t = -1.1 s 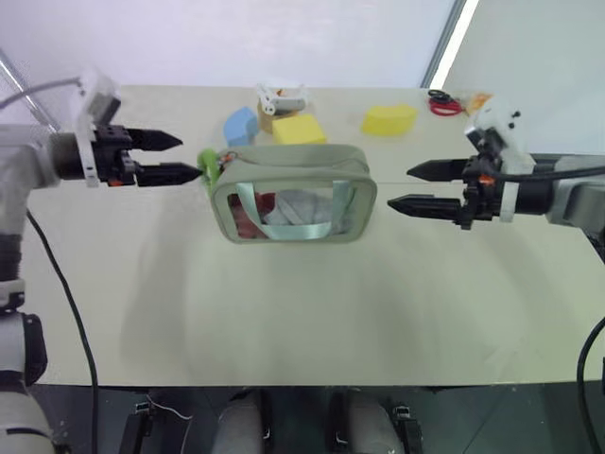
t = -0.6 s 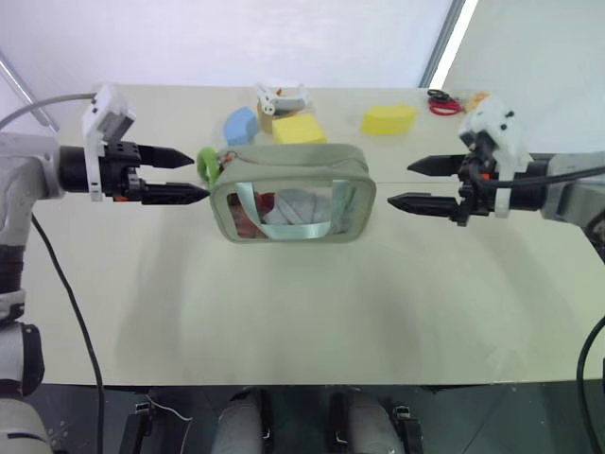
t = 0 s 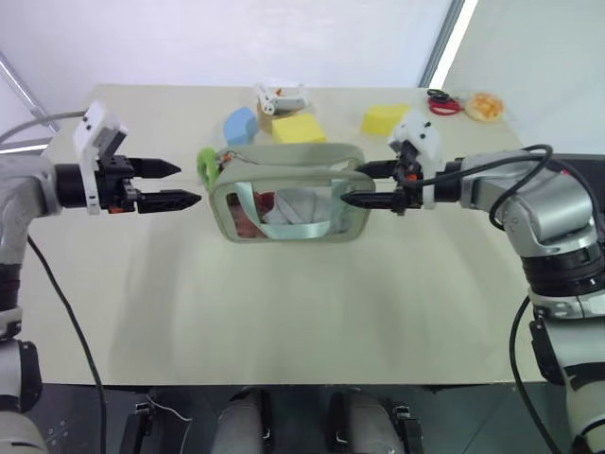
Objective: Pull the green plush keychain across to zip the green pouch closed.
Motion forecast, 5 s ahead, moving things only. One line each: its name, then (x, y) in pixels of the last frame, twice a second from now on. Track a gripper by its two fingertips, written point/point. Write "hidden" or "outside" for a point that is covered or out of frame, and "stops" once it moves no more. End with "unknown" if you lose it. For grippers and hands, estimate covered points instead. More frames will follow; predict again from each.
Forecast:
green pouch with clear window: (291, 192) (292, 199) (295, 203) (296, 204) (296, 204) (296, 204) (297, 204) (297, 205) (303, 205) stops
green plush keychain: (207, 166) (216, 158) (216, 149) (225, 133) (276, 158) (284, 156) (284, 156) (283, 156) (288, 158) (297, 164) (336, 189)
left gripper: (202, 198)/(181, 169) (209, 178)/(187, 157) (221, 155)/(208, 142) (225, 131)/(222, 124) (267, 157)/(262, 138) (221, 175)/(206, 139) (235, 196)/(225, 183) (234, 197)/(223, 187) (239, 196)/(228, 186) stops
right gripper: (339, 198)/(354, 169) (344, 201)/(357, 189) (348, 209)/(361, 197) (350, 206)/(363, 195) (350, 204)/(362, 193) (350, 201)/(362, 190) (354, 198)/(366, 184) (356, 182)/(367, 156) (292, 153)/(307, 143) (301, 162)/(309, 155) (338, 186)/(346, 181)

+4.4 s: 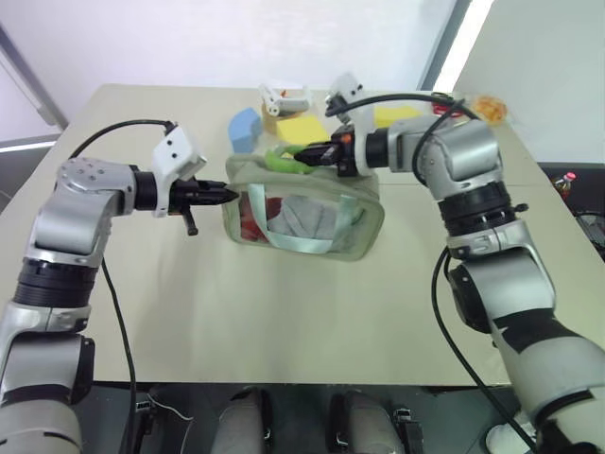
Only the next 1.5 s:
green plush keychain: (289, 159) (328, 184) (368, 209) (384, 233)
left gripper: (240, 195)/(230, 185) (240, 198)/(229, 185) (240, 202)/(228, 184) (236, 208)/(219, 180)
right gripper: (293, 157)/(302, 149) (331, 181)/(339, 175) (369, 206)/(376, 201) (406, 197)/(436, 171)

